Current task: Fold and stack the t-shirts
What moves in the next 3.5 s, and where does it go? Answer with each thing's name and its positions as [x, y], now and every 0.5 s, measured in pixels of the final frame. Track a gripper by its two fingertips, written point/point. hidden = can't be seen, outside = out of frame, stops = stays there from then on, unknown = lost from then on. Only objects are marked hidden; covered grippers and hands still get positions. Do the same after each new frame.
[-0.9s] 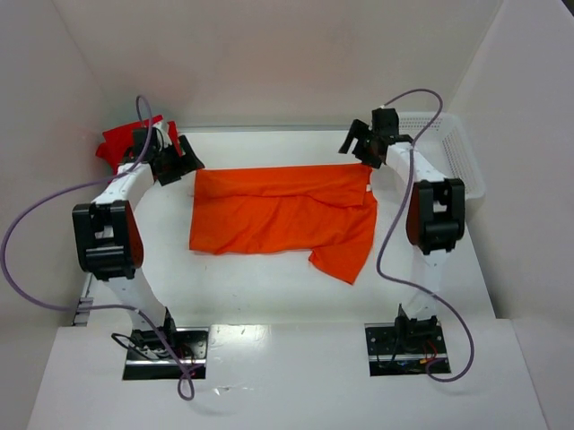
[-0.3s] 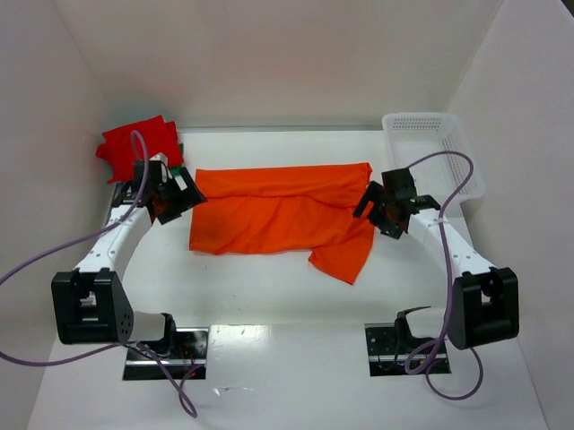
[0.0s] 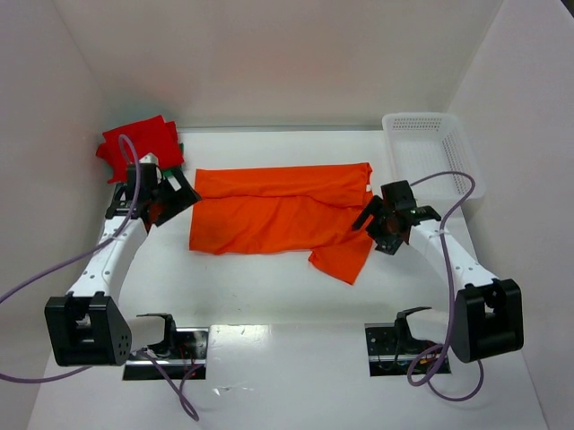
left gripper: [200, 198]/[170, 218] [202, 203]/[173, 224] [199, 209]/[171, 230] [201, 217]/[175, 237] [203, 231]/[181, 250] [201, 240]/[185, 256] [194, 242]/[190, 248] [188, 238]/[186, 244]
right gripper: [352, 228]/[378, 250] [352, 253]/[372, 276] [353, 257]/[368, 274] [359, 261]/[363, 267] [360, 257]/[363, 261] [361, 254]/[363, 259] [361, 253]/[364, 258] [366, 245]/[369, 250]

